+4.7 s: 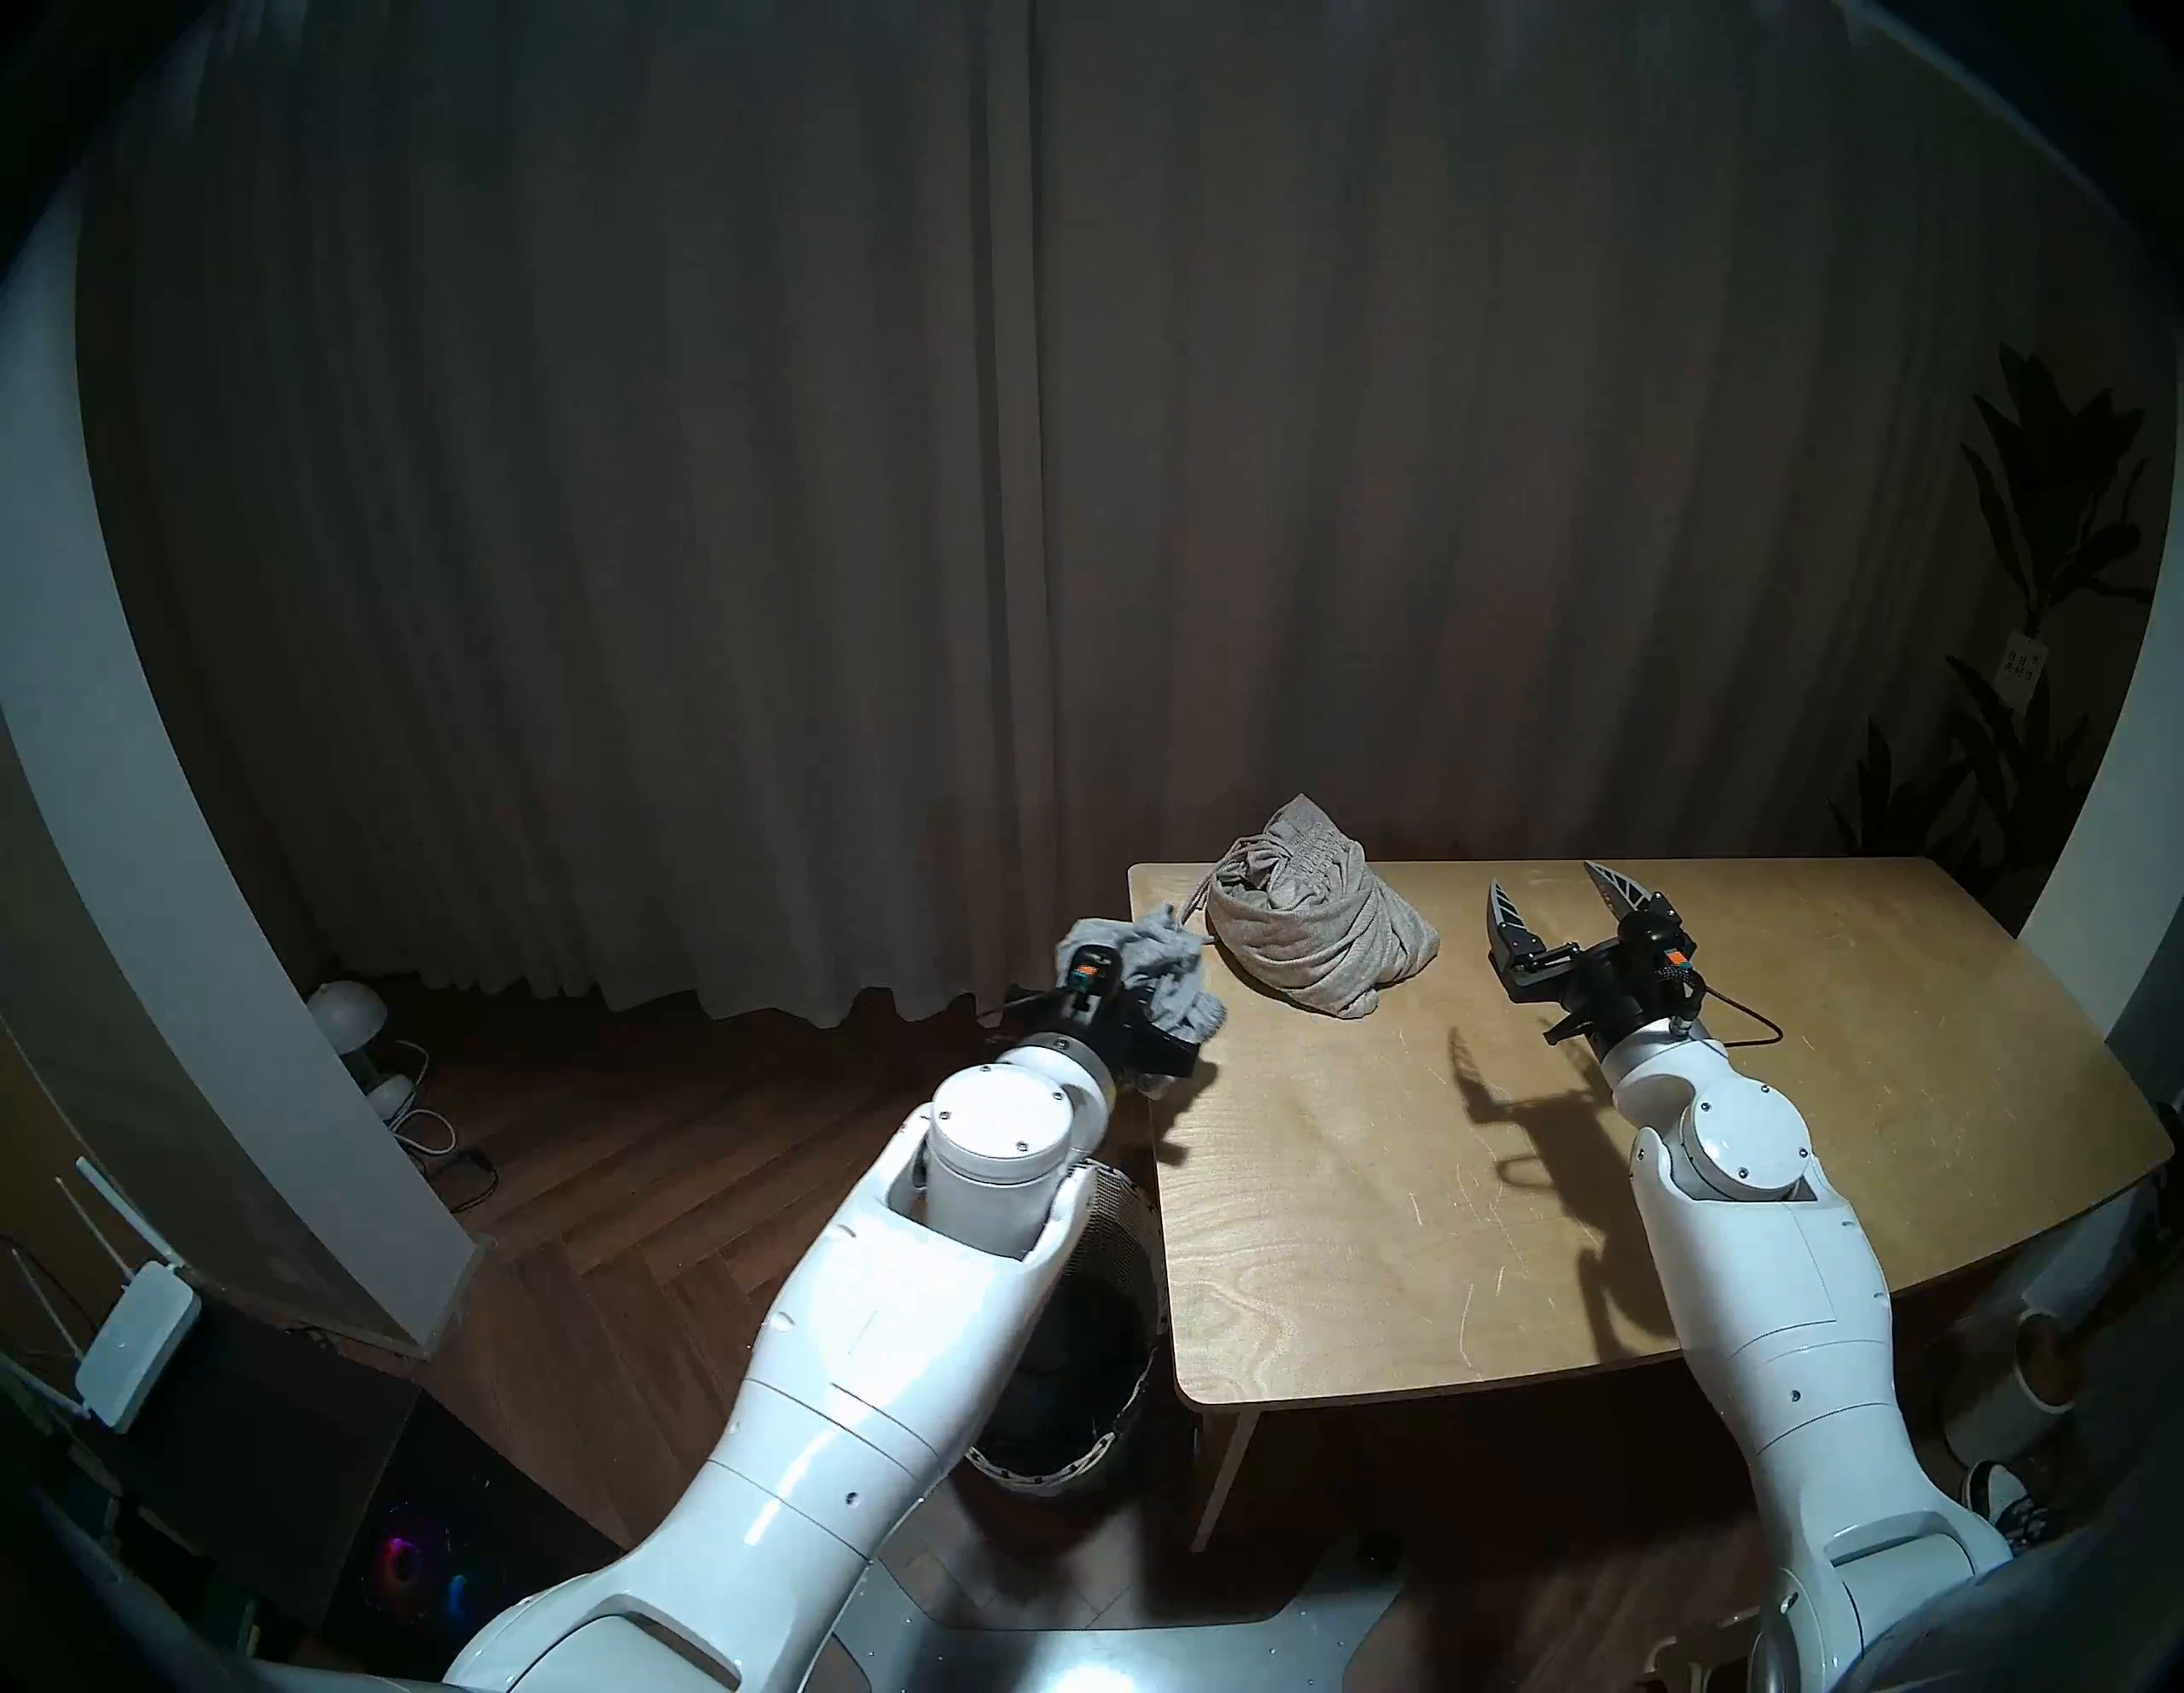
light gray garment: (1136, 987) (1007, 1041) (1018, 1064) (1034, 1085) (1045, 1237) (1054, 1358) stops
robot's left gripper: (1140, 968)/(1150, 971) (1000, 1034)/(1010, 1036) (976, 1082)/(985, 1083) (1023, 1077)/(1031, 1079) (1037, 1073)/(1045, 1074) (998, 1063)/(1077, 1072) (766, 1014)/(852, 1010) (546, 1039)/(642, 1032) (577, 1032)/(678, 1032) (621, 1025)/(724, 1032) (613, 1028)/(719, 1037)
robot's right gripper: (1582, 864)/(1494, 880) (1538, 860)/(1448, 881) (1537, 881)/(1446, 901) (1537, 882)/(1446, 901) (1537, 880)/(1447, 898) (1509, 886)/(1422, 908) (1435, 845)/(1349, 872) (1390, 878)/(1309, 903) (1366, 895)/(1287, 917) (1340, 943)/(1259, 960) (1292, 947)/(1215, 968)

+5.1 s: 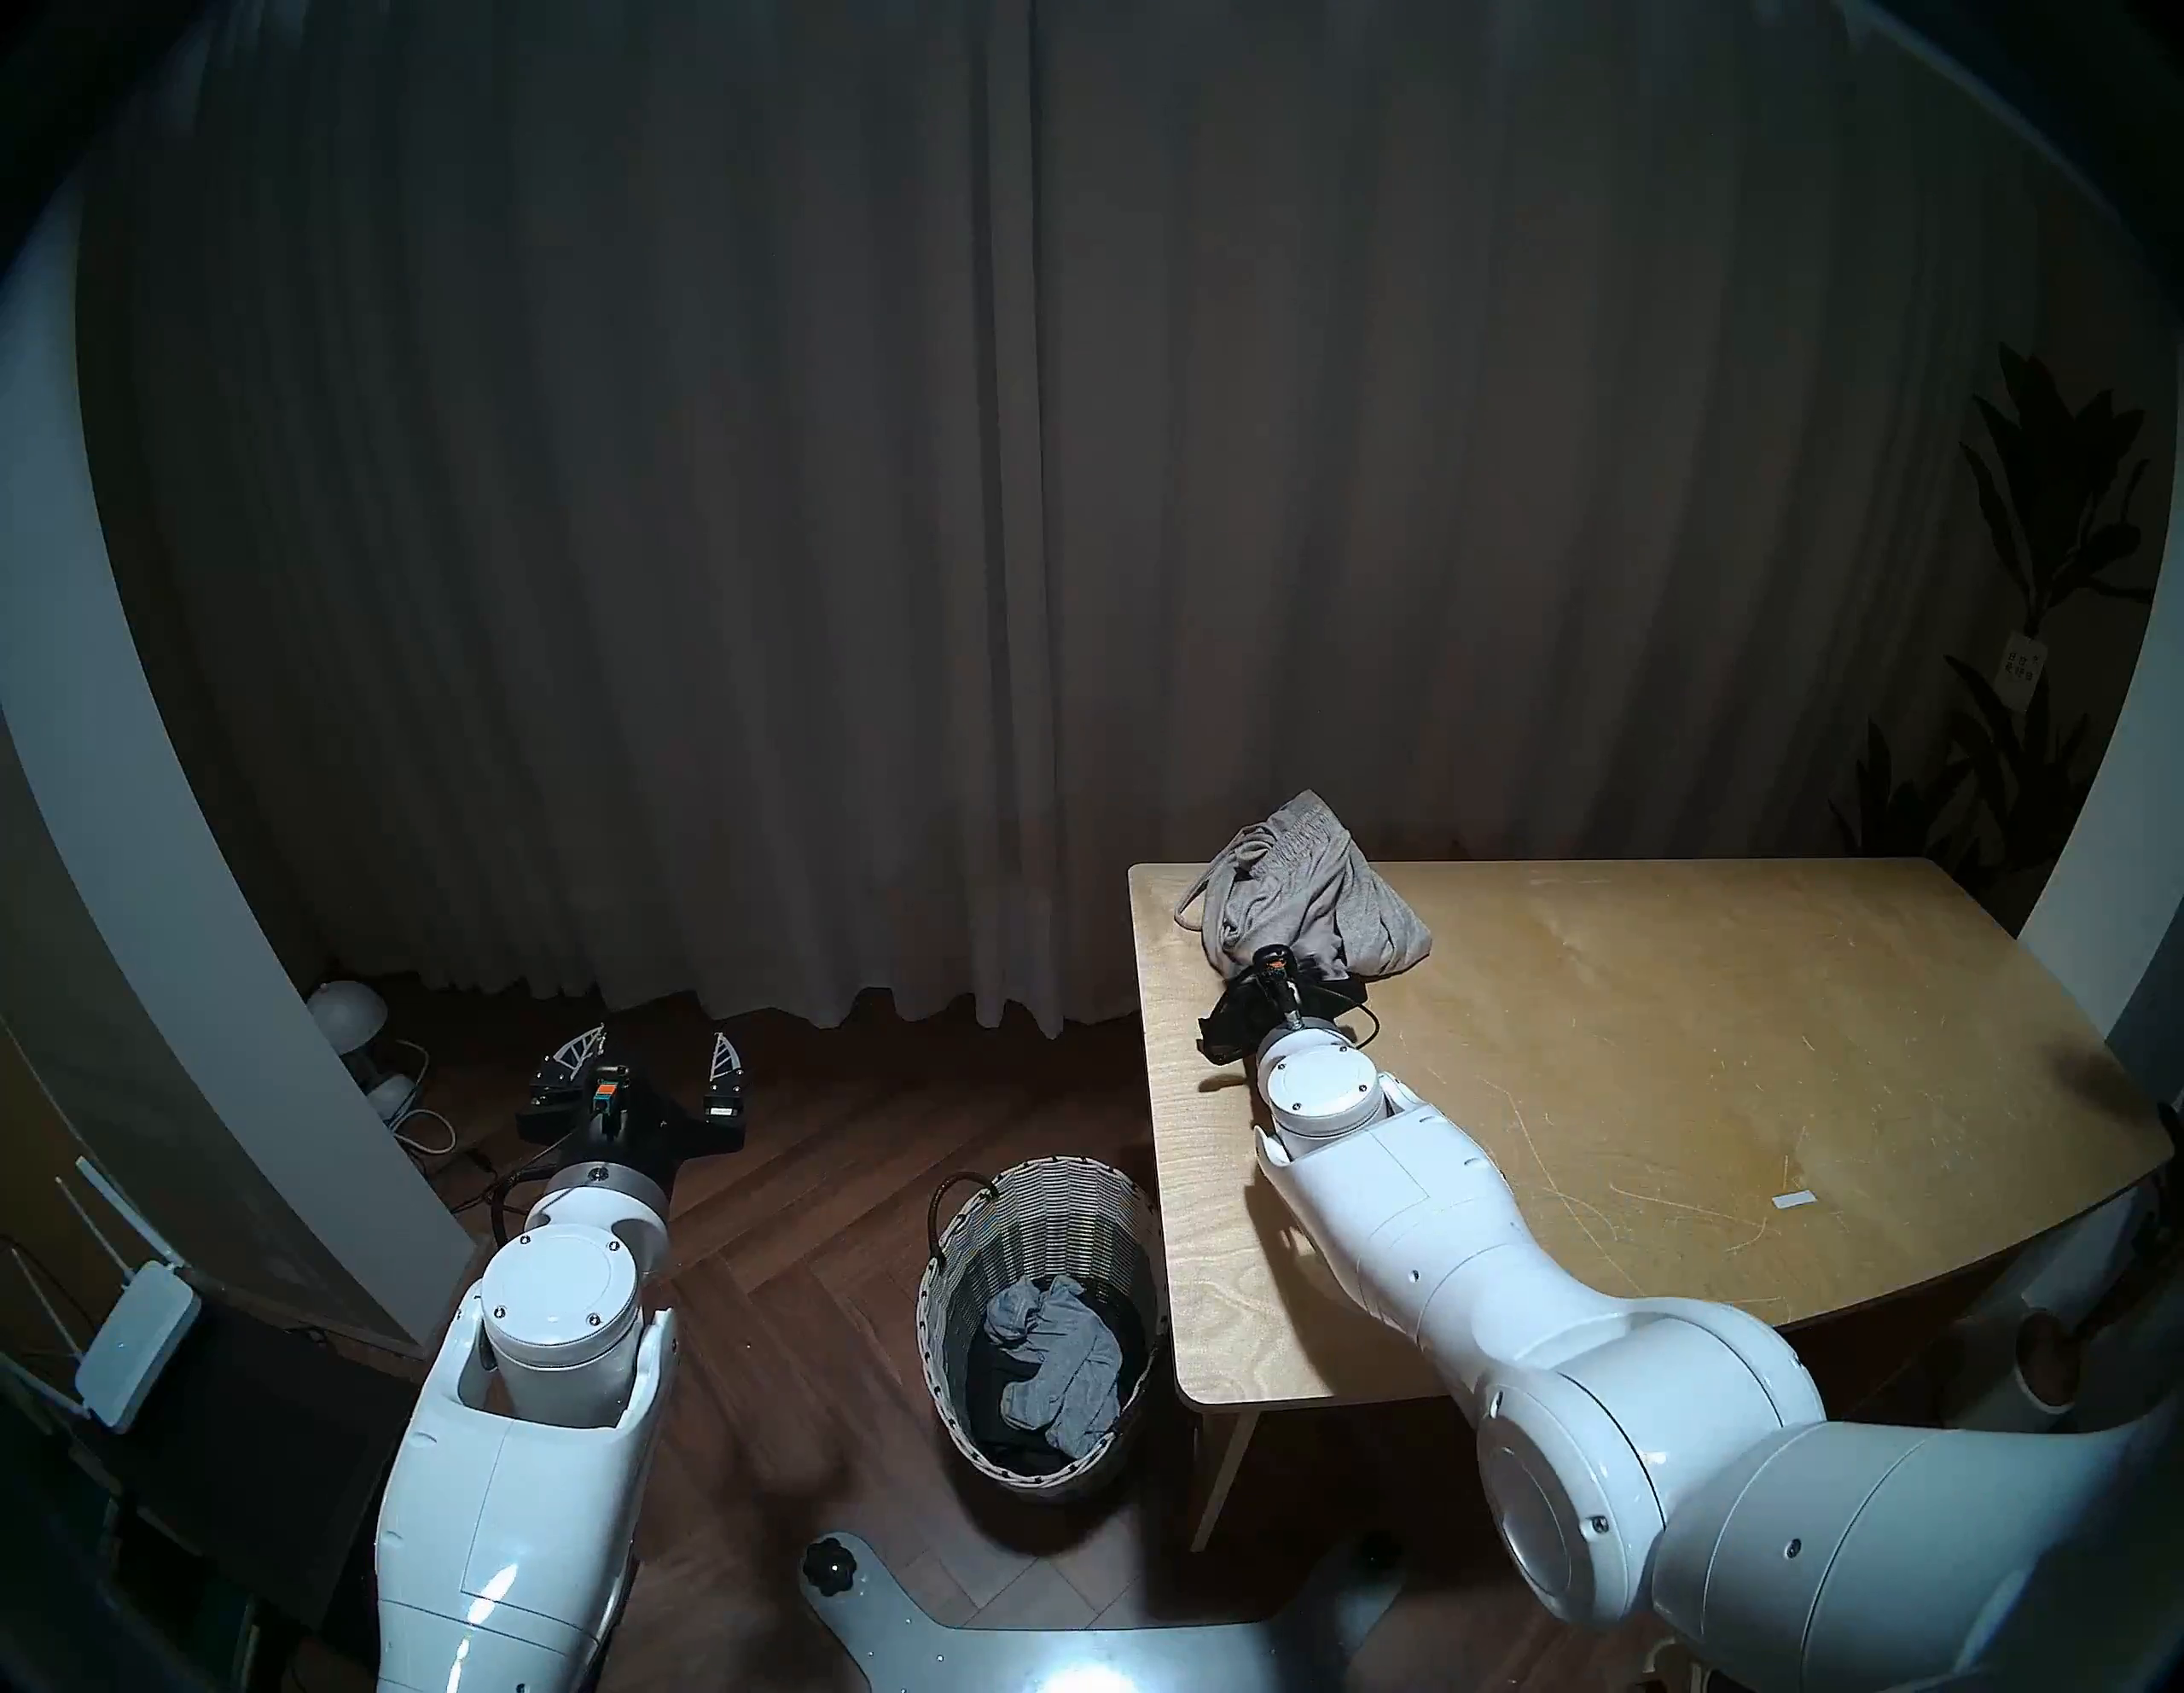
beige drawstring pants: (1307, 901) (1297, 891) (1181, 758) (1089, 662) (959, 563) (887, 649) (923, 785) (993, 928) (1050, 1066) (1060, 1136) (1041, 1161)
robot's left gripper: (609, 1033)/(714, 1041) (605, 1051)/(712, 1057) (641, 1051)/(745, 1058) (643, 1052)/(747, 1058) (622, 1075)/(727, 1079) (613, 1095)/(721, 1097) (578, 1181)/(688, 1176) (536, 1253)/(647, 1240) (530, 1270)/(642, 1255) stops
robot's right gripper: (1295, 946)/(1219, 967) (1241, 910)/(1235, 911) (1171, 710)/(1164, 711) (1084, 558)/(1076, 558) (968, 316)/(958, 315) (1000, 171)/(989, 169) (826, 439)/(815, 441) (1042, 663)/(1034, 665) (1018, 871)/(1012, 875) (1067, 931)/(1061, 935) (1005, 983)/(1000, 987)

